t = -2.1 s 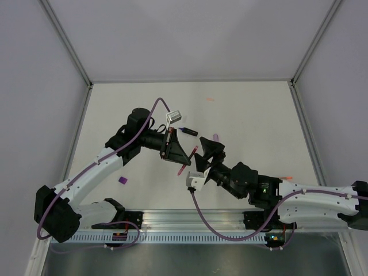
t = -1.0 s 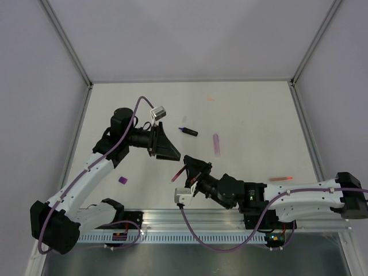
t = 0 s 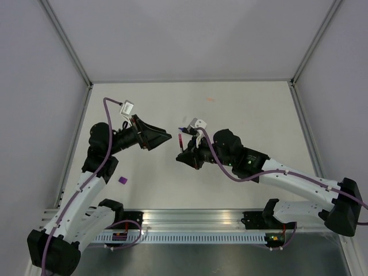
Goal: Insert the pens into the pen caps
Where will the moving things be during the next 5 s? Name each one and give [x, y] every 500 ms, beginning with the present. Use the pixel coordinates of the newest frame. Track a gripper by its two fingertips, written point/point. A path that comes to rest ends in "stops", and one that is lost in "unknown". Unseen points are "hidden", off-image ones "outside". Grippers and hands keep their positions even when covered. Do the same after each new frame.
red pen: [182, 147] [178, 147] [179, 148] [183, 146] [198, 133] [225, 125] stops
robot's left gripper: [165, 130]/[171, 135] [175, 135]/[178, 140] [181, 140]/[182, 141] [182, 141]/[182, 142] [175, 134]/[183, 138] [179, 101]/[189, 101] [180, 109]/[189, 110] [181, 116]/[188, 117] [181, 116]/[186, 117] [180, 117]/[185, 118] [179, 119]/[183, 119]
robot's right gripper: [178, 157]/[178, 156] [174, 160]/[174, 160] [175, 161]/[175, 160] [179, 161]/[179, 161] [192, 147]/[192, 147] [216, 135]/[216, 135] stops

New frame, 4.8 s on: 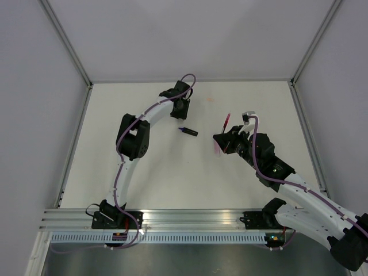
red pen: [225, 125] [225, 125] [219, 128] [210, 133] [204, 137] [195, 144] stops
clear pen cap: [182, 120] [179, 119] [180, 116] [187, 113] [191, 120] [192, 121] [194, 123] [195, 124] [197, 125] [197, 126] [194, 126]
robot's left gripper: [179, 118]/[184, 119] [180, 119]/[180, 119] [170, 121]/[170, 121] [189, 110]/[189, 110] [192, 119]/[192, 119] [192, 120]/[192, 120] [195, 122]/[195, 122] [197, 122]/[197, 122] [198, 124]/[198, 124] [198, 125]/[198, 125] [195, 124]/[195, 124]
robot's right gripper: [215, 135]/[216, 135] [215, 135]/[216, 135] [214, 136]/[214, 136] [202, 145]/[202, 145] [196, 148]/[196, 148] [187, 158]/[187, 157] stops

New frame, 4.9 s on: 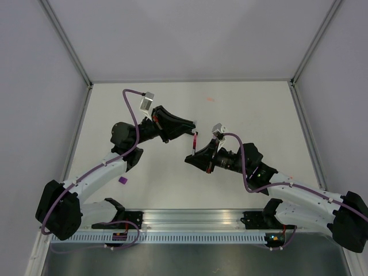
red pen: [194, 146] [194, 146] [194, 148] [194, 150] [194, 150] [193, 150] [192, 151] [193, 151] [194, 148] [195, 145] [198, 139]
clear pen cap: [194, 126] [194, 126] [194, 128] [194, 134] [194, 134] [193, 135] [192, 136] [191, 136] [191, 134] [190, 132] [194, 126]
robot's left gripper: [195, 124]/[195, 124] [195, 123]/[195, 123] [196, 126]/[196, 126] [194, 134]/[194, 134] [191, 136]/[192, 144] [190, 127]/[193, 137] [195, 132]/[195, 133] [194, 136]/[194, 136] [192, 135]/[192, 135] [192, 133]/[192, 133] [194, 130]/[194, 130]
robot's right gripper: [186, 159]/[186, 158] [185, 159]/[185, 159] [185, 159]/[185, 159] [187, 162]/[187, 162] [186, 162]/[186, 162] [186, 163]/[186, 163] [185, 164]/[185, 164] [191, 163]/[191, 163] [192, 161]/[192, 160] [193, 158]/[193, 157] [192, 141]/[192, 140]

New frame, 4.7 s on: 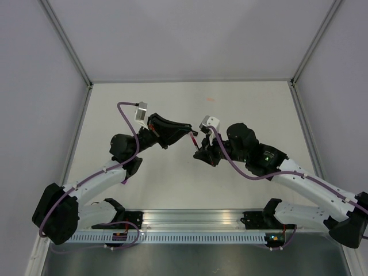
red pen: [195, 144] [200, 135] [204, 128] hidden hidden [207, 145] stops
clear pen cap: [190, 131] [198, 121] [205, 113] hidden hidden hidden hidden hidden hidden [212, 133] [212, 133]
robot's left gripper: [193, 128]/[193, 128] [194, 136]/[194, 136] [190, 142]/[197, 148] [159, 136]/[175, 137] [151, 135]/[167, 135] [150, 134]/[167, 135] [150, 135]/[167, 135] [149, 137]/[166, 137] [150, 137]/[166, 138] [153, 137]/[169, 139] [153, 138]/[170, 139]
robot's right gripper: [194, 153]/[194, 152] [192, 138]/[193, 138] [200, 140]/[200, 140] [202, 153]/[202, 153] [202, 153]/[203, 153] [204, 152]/[207, 152] [207, 152]/[211, 151] [204, 130]/[216, 127] [210, 94]/[225, 92] [264, 123]/[275, 134] [274, 169]/[281, 180]

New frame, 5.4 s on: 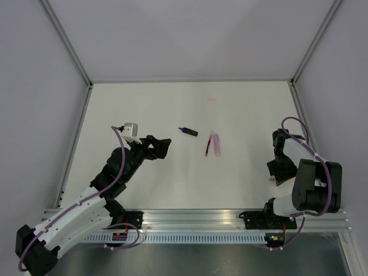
orange highlighter pen: [281, 179] [280, 174] [259, 150] [226, 142] [200, 150] [190, 158] [190, 163] [190, 166] [190, 165] [190, 159] [189, 155]
robot's left gripper: [153, 138]/[169, 139] [153, 138]/[169, 139] [160, 140]/[176, 143] [184, 149]/[194, 156] [189, 149]/[195, 157] [192, 152]/[192, 153] [194, 158]/[194, 158] [195, 162]/[195, 162] stops
robot's right gripper: [273, 176]/[278, 185] [275, 178]/[275, 178] [256, 156]/[256, 156] [225, 143]/[225, 143] [195, 161]/[195, 161] [189, 164]/[189, 164] [193, 159]/[198, 153] [191, 155]/[194, 152] [190, 153]/[190, 153] [189, 143]/[189, 143] [186, 144]/[189, 142]

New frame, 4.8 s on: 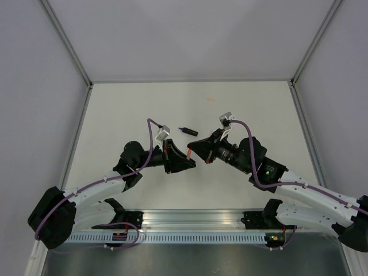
orange highlighter pen: [189, 155] [189, 153] [182, 148] [168, 144] stops
robot's left gripper: [195, 162]/[196, 164] [196, 162]/[196, 162] [188, 152]/[188, 152] [176, 146]/[177, 146] stops
robot's right gripper: [189, 144]/[189, 144] [183, 140]/[195, 132] [199, 87]/[217, 81] [204, 84]/[218, 80] [207, 95]/[219, 96] [205, 95]/[216, 94] [203, 98]/[212, 96] [201, 99]/[210, 97] [201, 104]/[209, 102] [204, 108]/[209, 106] [210, 110]/[210, 110]

